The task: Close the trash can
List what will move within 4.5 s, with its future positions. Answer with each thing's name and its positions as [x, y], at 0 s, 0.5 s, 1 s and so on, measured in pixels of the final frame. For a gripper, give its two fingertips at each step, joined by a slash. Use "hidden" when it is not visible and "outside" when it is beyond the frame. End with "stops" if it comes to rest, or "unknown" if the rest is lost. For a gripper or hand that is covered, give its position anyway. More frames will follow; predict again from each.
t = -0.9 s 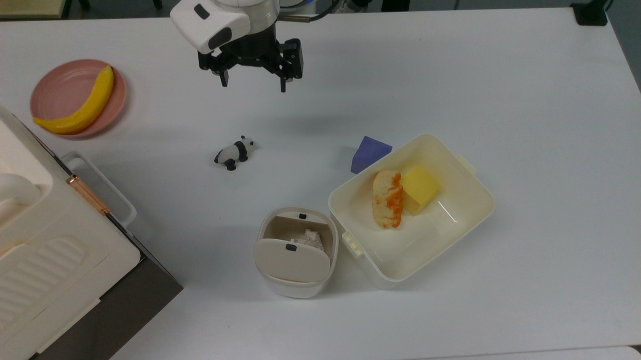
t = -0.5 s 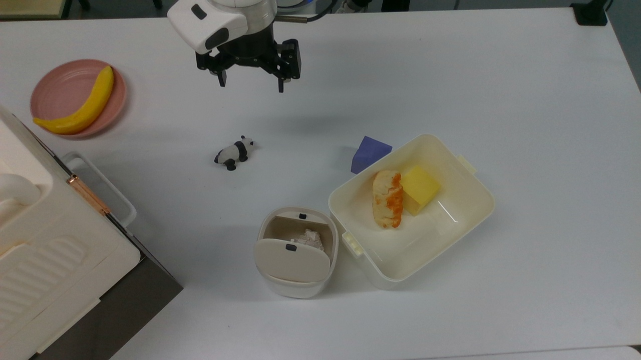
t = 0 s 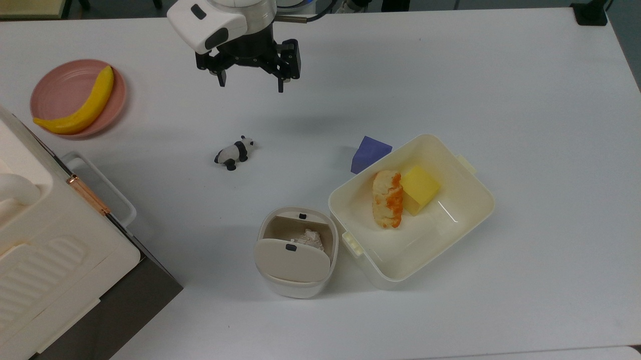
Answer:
gripper: [226, 83]/[279, 89] [227, 89]/[280, 94] [236, 121]/[289, 127] [260, 175]/[286, 178] [278, 216]/[279, 216] [275, 248]/[276, 248] [276, 251]/[277, 251] [289, 236]/[290, 237] [290, 234]/[292, 234] [230, 115]/[272, 116]

